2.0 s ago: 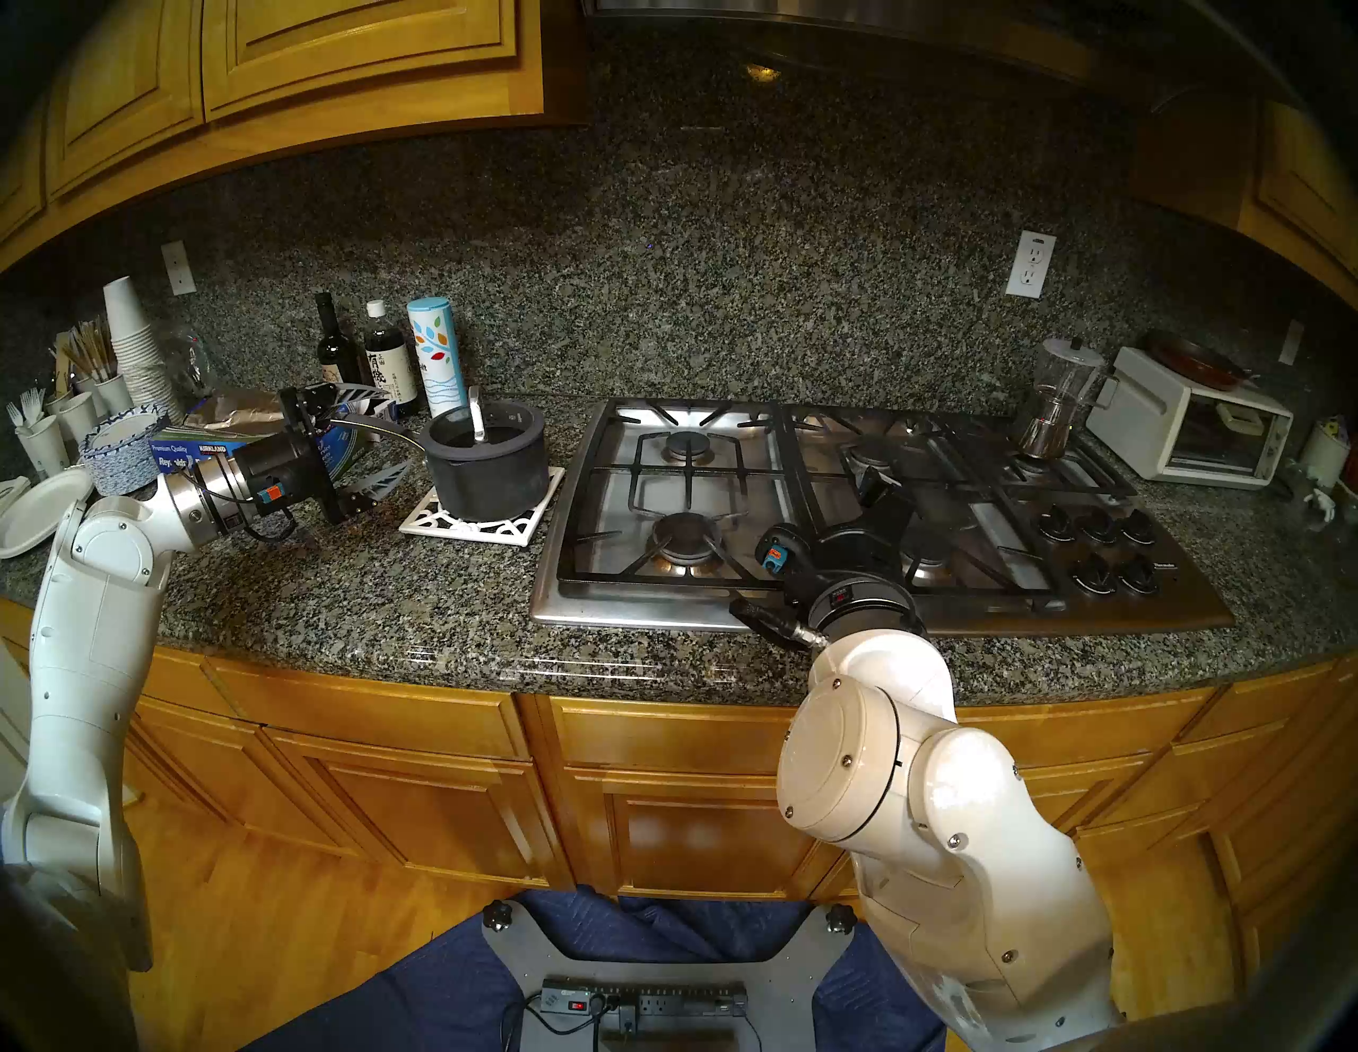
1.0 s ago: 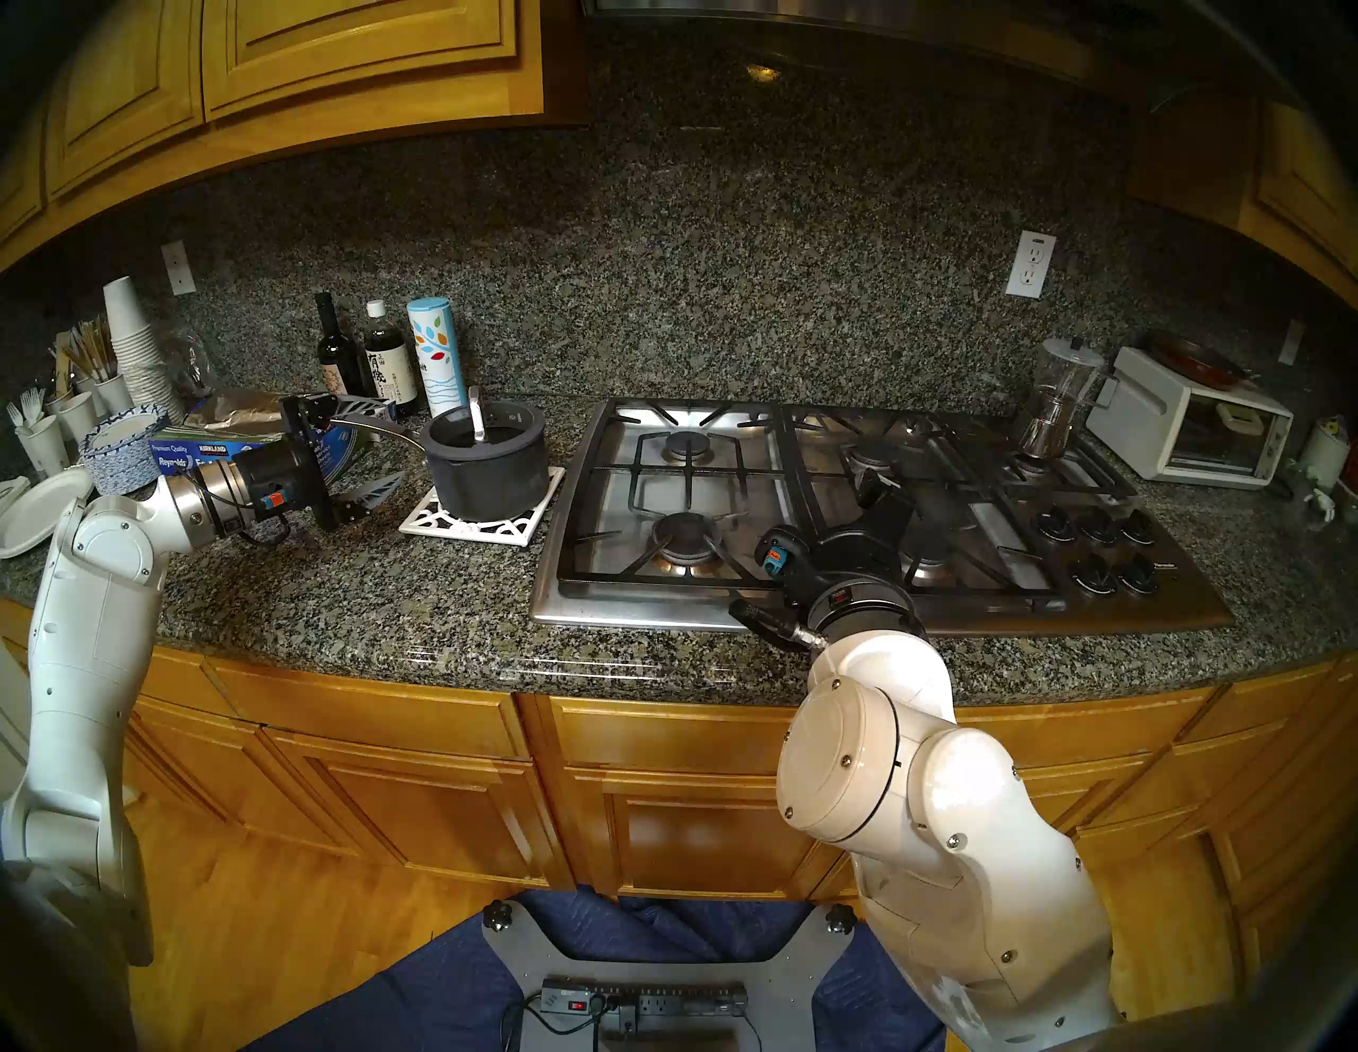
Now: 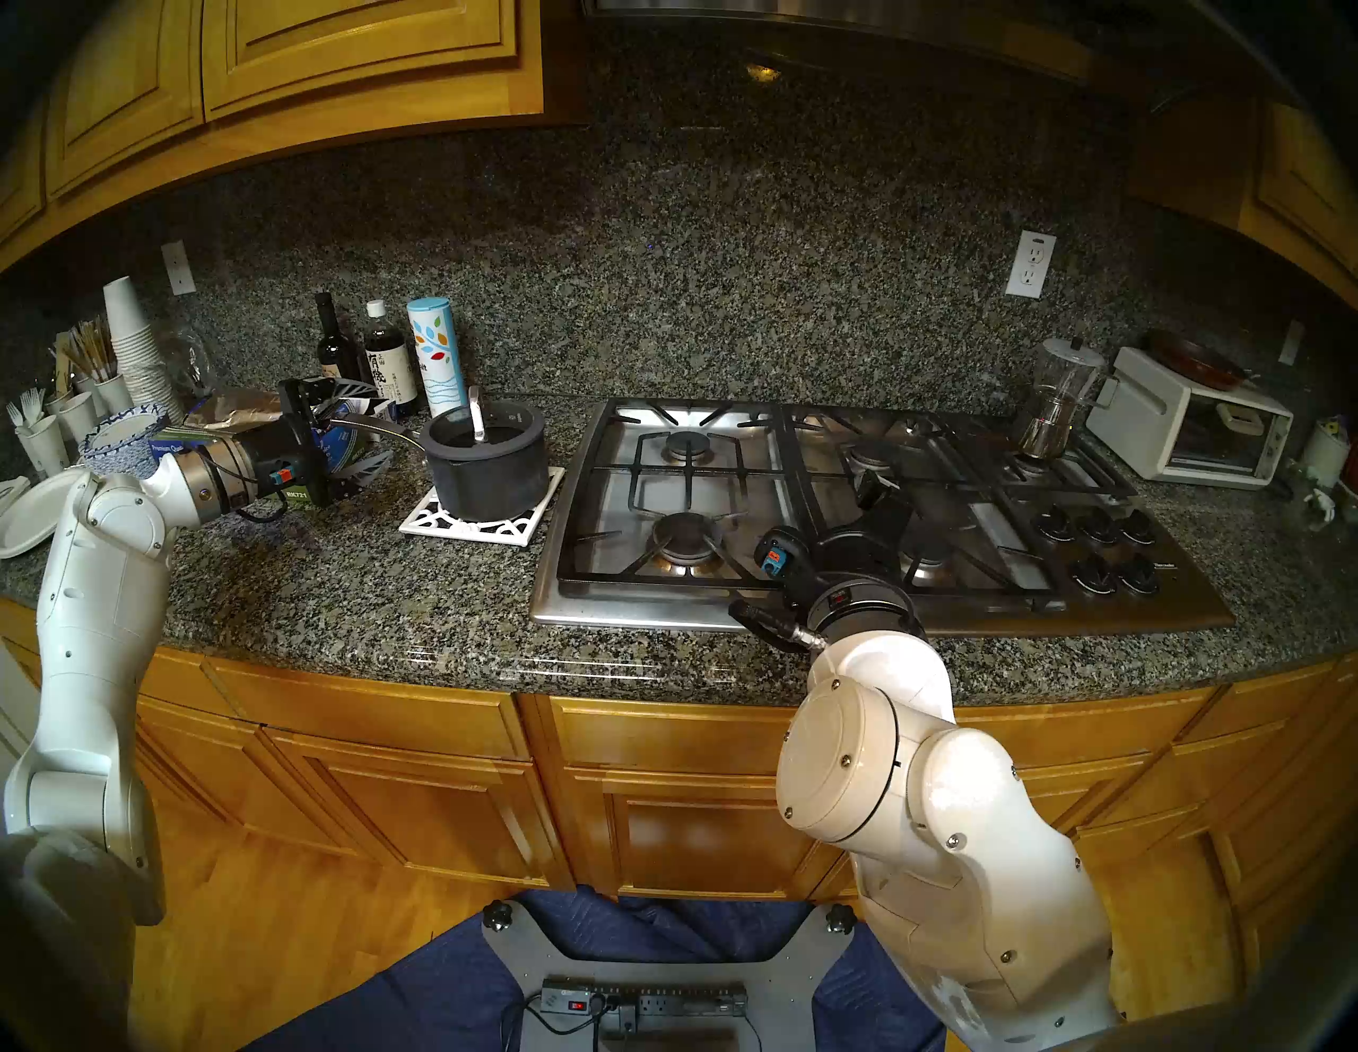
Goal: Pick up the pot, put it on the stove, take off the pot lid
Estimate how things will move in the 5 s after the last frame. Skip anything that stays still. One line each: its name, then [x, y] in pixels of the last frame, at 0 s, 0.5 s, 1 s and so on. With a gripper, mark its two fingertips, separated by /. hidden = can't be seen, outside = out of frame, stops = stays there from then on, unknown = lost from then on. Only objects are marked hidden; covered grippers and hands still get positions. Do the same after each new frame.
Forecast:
robot's left gripper: [344, 395]/[360, 459] [377, 403]/[391, 465] [377, 422]/[388, 481] [381, 406]/[392, 465] [405, 402]/[414, 459] [407, 390]/[416, 447] [406, 386]/[416, 443] [406, 386]/[417, 442] [415, 433]/[416, 437] stops

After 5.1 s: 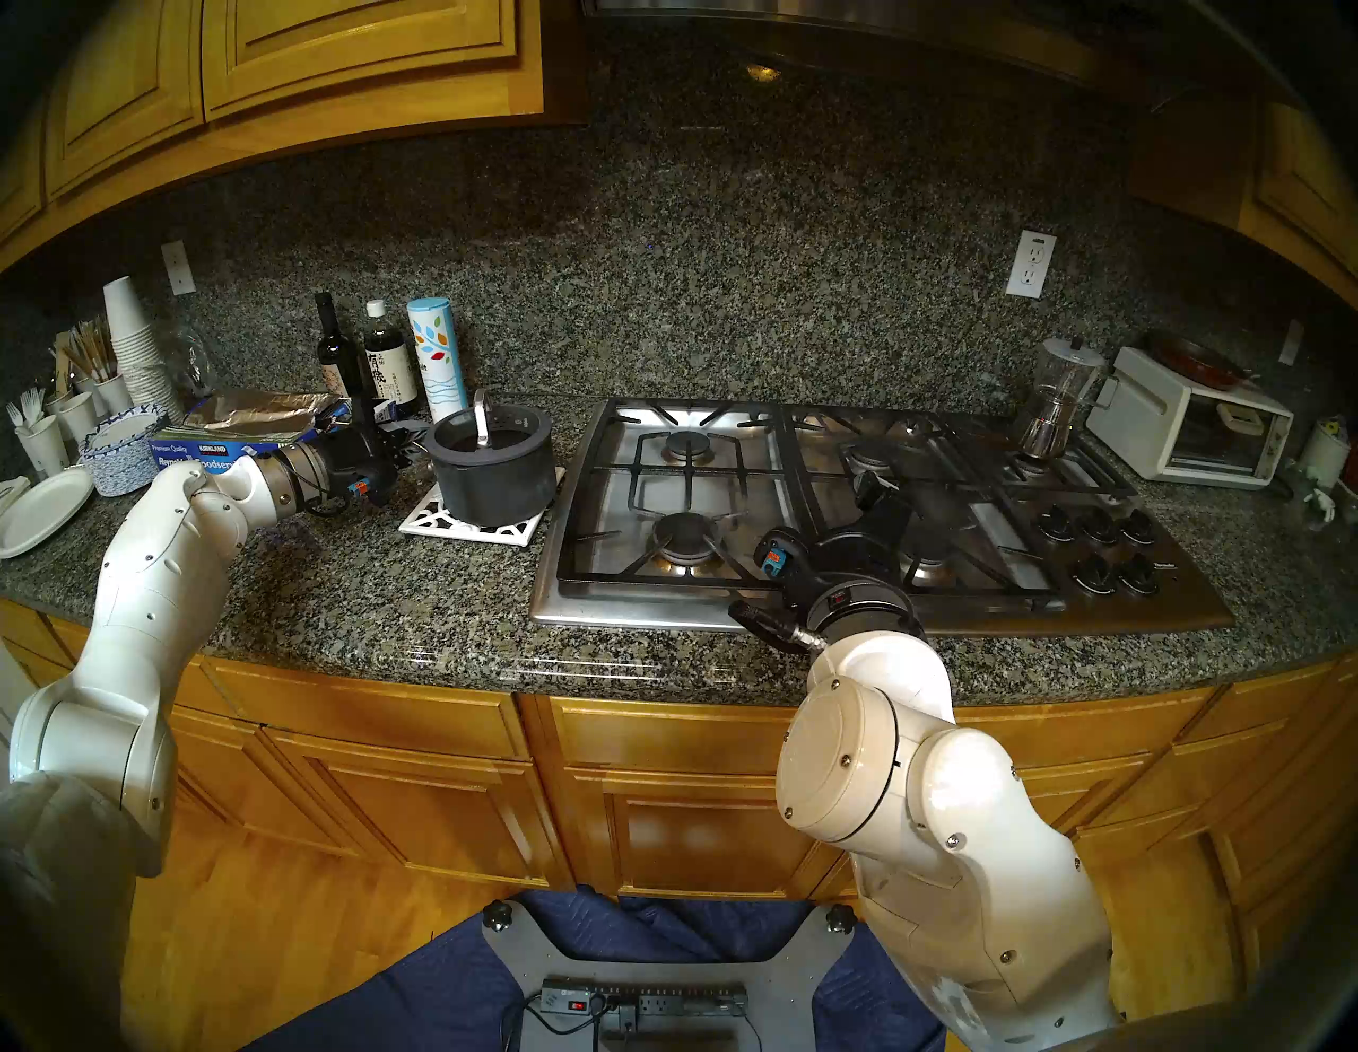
dark gray saucepan: [490, 469] [490, 469] [486, 467] [484, 462] [484, 458] [503, 452] [522, 445] [541, 439] [579, 440] [614, 447] [644, 462]
pot lid with metal handle: [488, 431] [488, 431] [486, 428] [484, 426] [484, 420] [503, 413] [522, 406] [541, 399] [578, 397] [613, 402] [645, 416]
robot's left gripper: [414, 434]/[415, 438] [414, 432]/[415, 436] [413, 422]/[413, 426] [410, 410]/[411, 414] [411, 400]/[411, 405] [416, 391]/[417, 396] [432, 381]/[433, 386] [466, 379]/[467, 384] [502, 376]/[503, 381] [542, 381]/[543, 386] [593, 406]/[594, 411]

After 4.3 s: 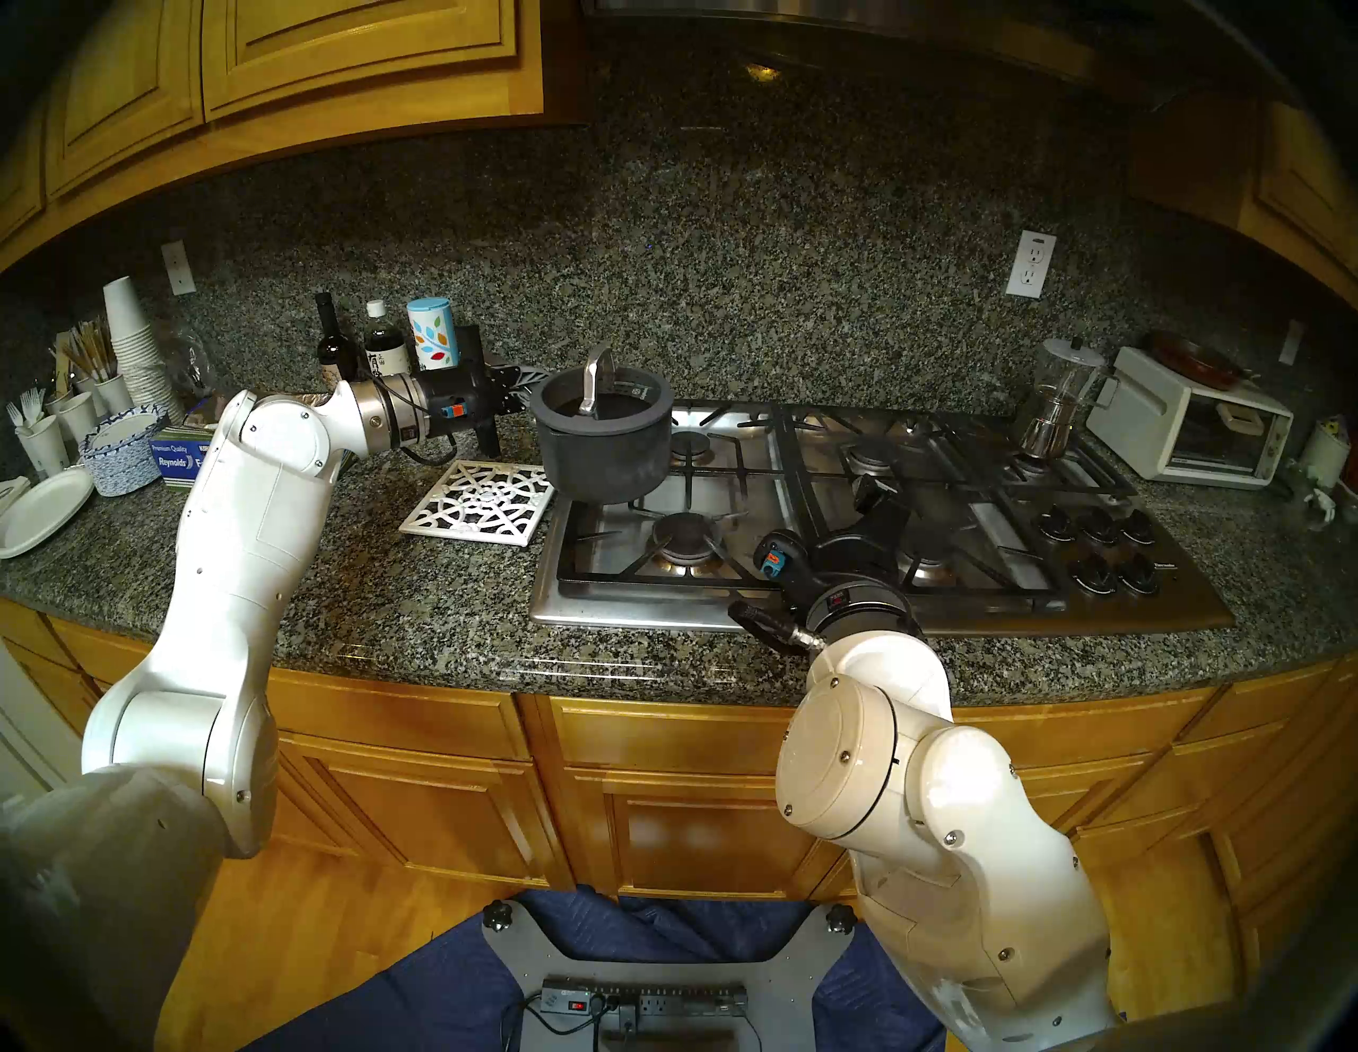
dark gray saucepan: [603, 441] [632, 456] [662, 471] [692, 486] stops
pot lid with metal handle: [601, 397] [632, 411] [664, 425] [696, 439] stops
robot's left gripper: [525, 377]/[526, 382] [571, 394]/[572, 399] [612, 417]/[612, 422] [618, 426]/[618, 431] [628, 429]/[628, 434] [629, 427]/[629, 432] [628, 418]/[628, 423] [625, 425]/[625, 430] [629, 434]/[630, 438] [630, 432]/[630, 436] [617, 414]/[618, 427]

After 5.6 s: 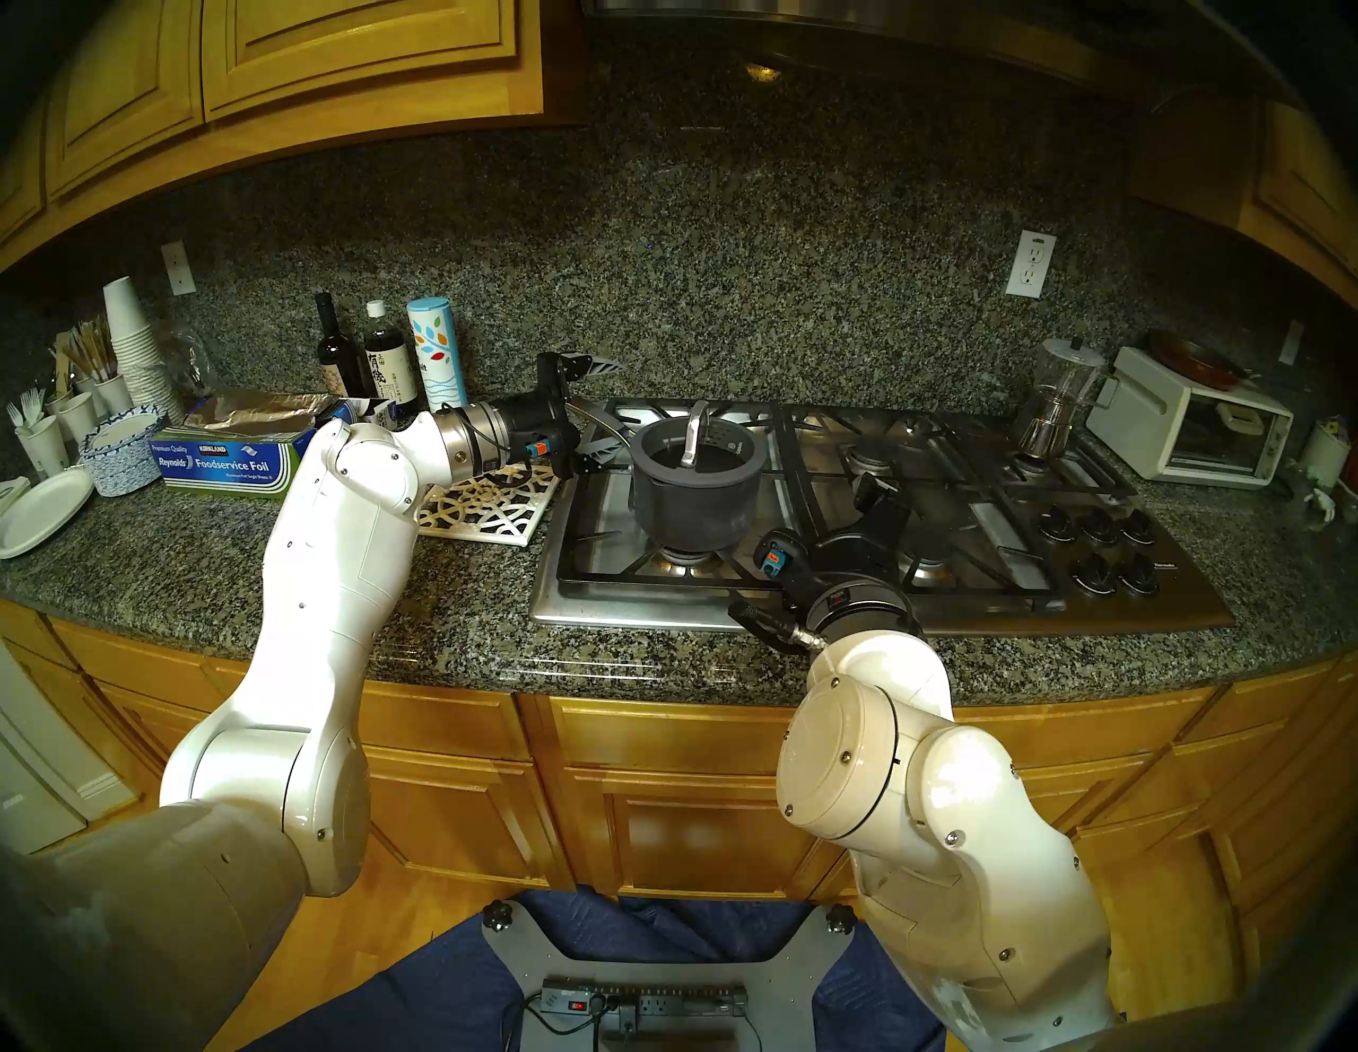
robot's left gripper: [601, 372]/[607, 435] [573, 374]/[580, 438] [531, 360]/[541, 426] [504, 357]/[517, 425] stops
robot's right gripper: [862, 502]/[815, 566] [863, 501]/[815, 566] [863, 501]/[815, 566] [863, 501]/[815, 566] [863, 501]/[815, 566] [862, 500]/[815, 565] [846, 476]/[802, 543] [886, 456]/[847, 528] [914, 429]/[882, 504] [913, 400]/[884, 479] [905, 371]/[878, 455]

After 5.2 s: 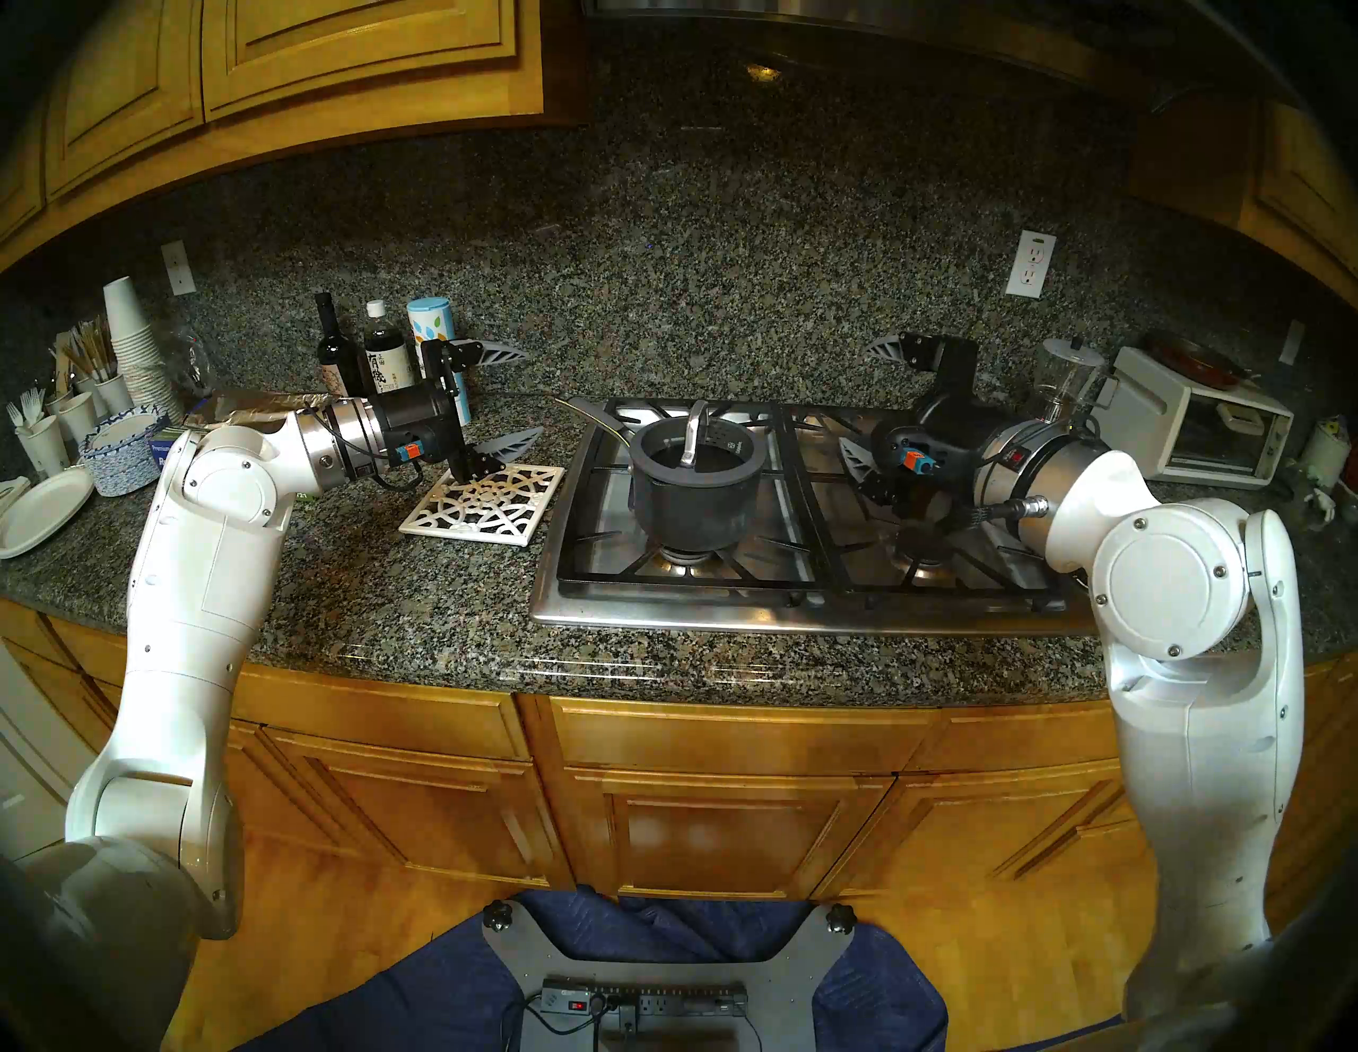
robot's right gripper: [899, 363]/[874, 449] [893, 364]/[870, 451] [893, 365]/[870, 450] [885, 366]/[865, 447] [847, 362]/[832, 443] [839, 345]/[827, 428] [824, 357]/[819, 438] [790, 346]/[788, 428] [776, 341]/[775, 421] [760, 340]/[761, 419] [737, 340]/[740, 419]

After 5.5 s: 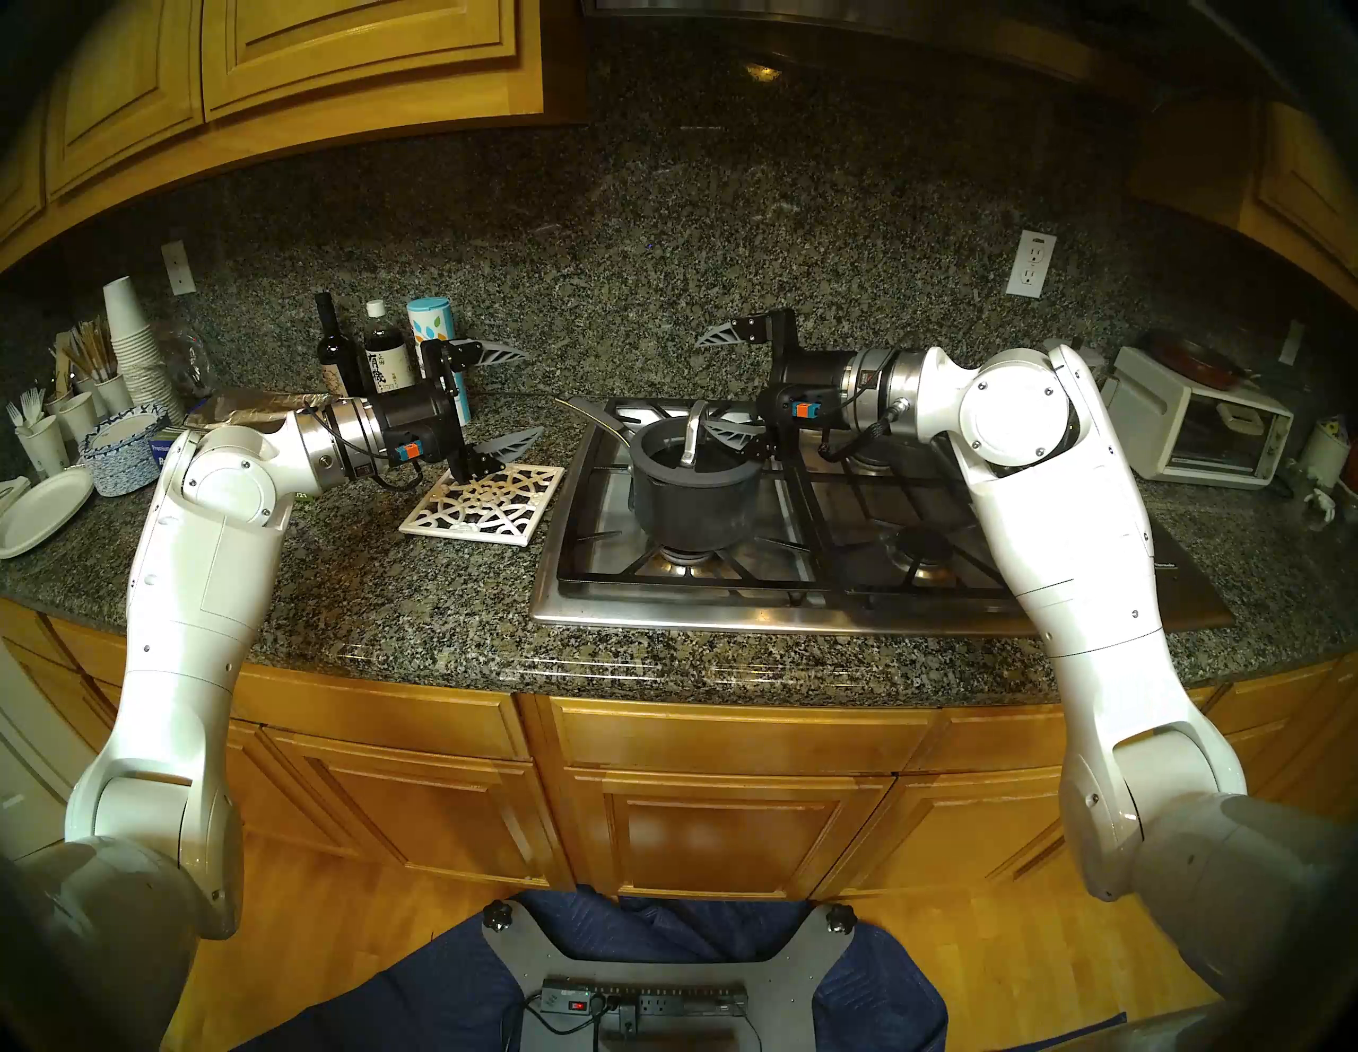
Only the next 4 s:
pot lid with metal handle: [698, 445] [697, 445] [695, 444] [687, 434] [680, 422] [688, 418] [700, 413] [720, 408] [759, 413]
robot's right gripper: [731, 345]/[735, 420] [719, 330]/[722, 406] [709, 330]/[712, 405] [702, 350]/[703, 396] [702, 377]/[702, 379] [711, 371]/[711, 373] [724, 364]/[724, 366] [744, 358]/[744, 360] [784, 354]/[784, 357]

